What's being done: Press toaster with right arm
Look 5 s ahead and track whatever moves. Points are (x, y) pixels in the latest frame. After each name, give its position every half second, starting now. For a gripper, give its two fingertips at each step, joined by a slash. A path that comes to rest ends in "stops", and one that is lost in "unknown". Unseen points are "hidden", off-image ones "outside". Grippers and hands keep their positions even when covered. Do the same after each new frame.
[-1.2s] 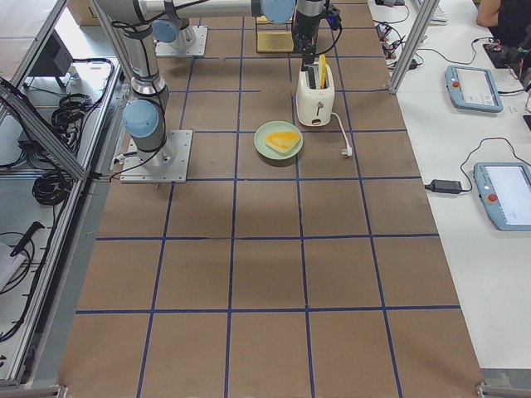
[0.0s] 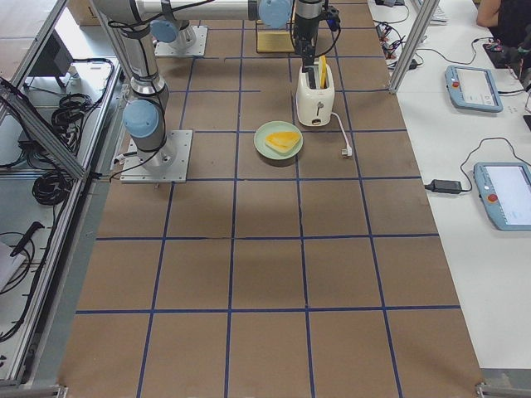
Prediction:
black robot gripper: (307, 72)/(307, 66) (308, 72)/(309, 66) (316, 83)/(317, 79) (320, 91)/(321, 87) (321, 96)/(323, 94) (322, 101)/(325, 101) (322, 105)/(325, 105) (322, 107)/(324, 107) (321, 109)/(324, 109) (321, 112)/(324, 112) (321, 114)/(324, 114)

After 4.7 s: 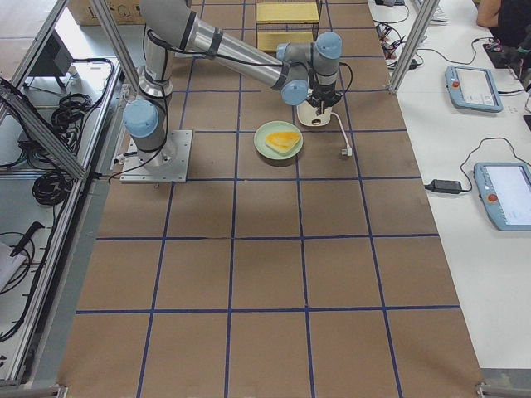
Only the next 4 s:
black robot gripper: (321, 114)/(324, 114) (321, 114)/(324, 114) (322, 115)/(324, 115) (320, 109)/(330, 109) (317, 102)/(338, 102) (305, 91)/(318, 89) (292, 82)/(296, 76) (286, 79)/(288, 72) (279, 76)/(280, 68)

